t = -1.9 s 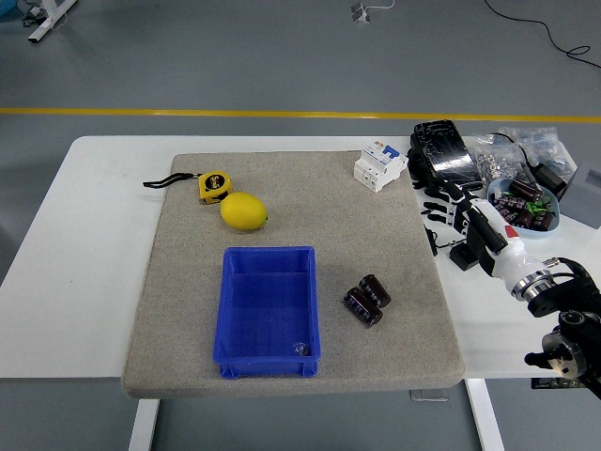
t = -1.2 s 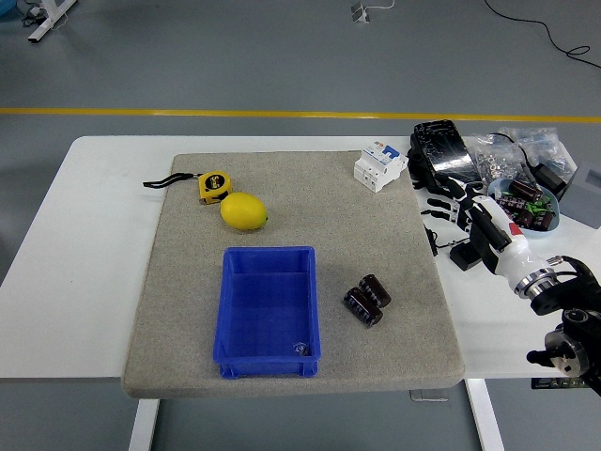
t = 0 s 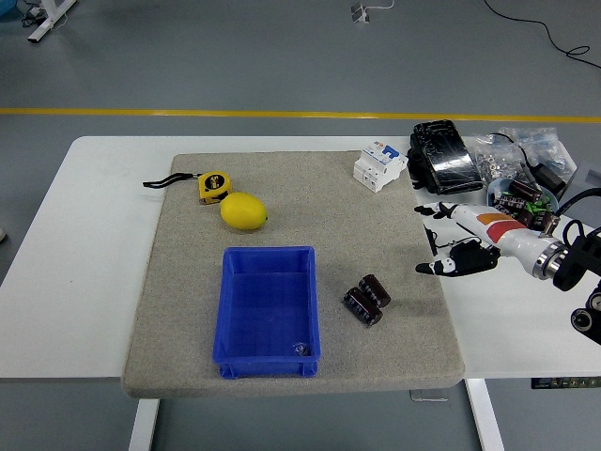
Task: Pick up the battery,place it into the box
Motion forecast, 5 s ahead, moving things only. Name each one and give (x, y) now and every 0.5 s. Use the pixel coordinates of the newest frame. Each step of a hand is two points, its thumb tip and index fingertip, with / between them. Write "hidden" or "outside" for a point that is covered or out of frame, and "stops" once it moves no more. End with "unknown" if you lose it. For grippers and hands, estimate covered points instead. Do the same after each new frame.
dark cylindrical battery: (375, 290) (375, 290) (375, 290) (375, 290) (375, 290) (377, 293) (379, 294) (370, 276) (313, 265) (271, 282) (286, 307)
five-fingered robot hand: (416, 269)/(415, 210) (409, 294)/(377, 239) (393, 302)/(361, 252) (390, 310)/(359, 263) (388, 314)/(360, 271) (387, 314)/(364, 278) (385, 314)/(366, 279) (375, 295)/(358, 261) (319, 285)/(300, 248) (283, 302)/(248, 263) (298, 290)/(253, 215)

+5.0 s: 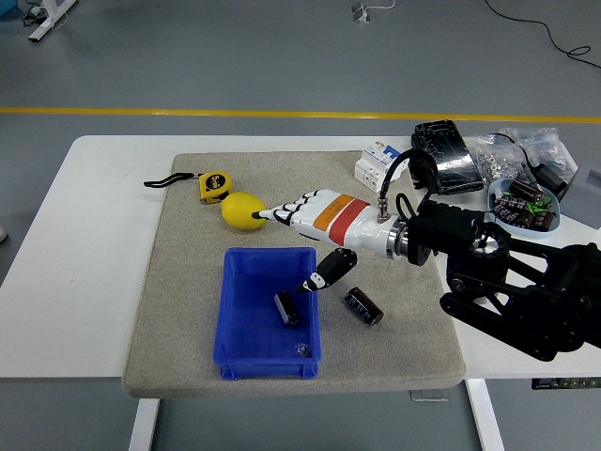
dark cylindrical battery: (286, 307) (254, 320) (265, 317) (275, 313) (263, 318) (264, 317) (272, 314) (258, 319) (270, 315) (271, 316) (262, 320)
dark cylindrical battery: (363, 306) (363, 306) (363, 306) (363, 306) (363, 306) (365, 310) (362, 303) (338, 272) (290, 267) (285, 278) (286, 287)
five-fingered robot hand: (298, 290)/(253, 215) (379, 318)/(332, 255) (391, 324)/(348, 267) (391, 329)/(350, 276) (384, 331)/(346, 284) (379, 331)/(350, 292) (374, 322)/(350, 286) (348, 291)/(326, 254) (300, 287)/(277, 247) (293, 287)/(253, 223) (294, 194)/(264, 97)

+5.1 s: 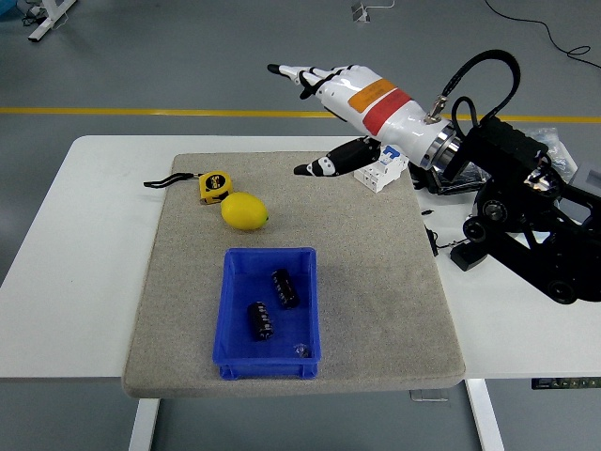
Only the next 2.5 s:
dark cylindrical battery: (260, 320) (275, 316) (261, 320) (269, 318) (272, 317) (261, 320)
five-fingered robot hand: (294, 171)/(268, 68) (424, 37)/(451, 0) (599, 9)/(593, 0) (599, 155)/(583, 140) (599, 225)/(598, 212) (599, 225)/(594, 212)

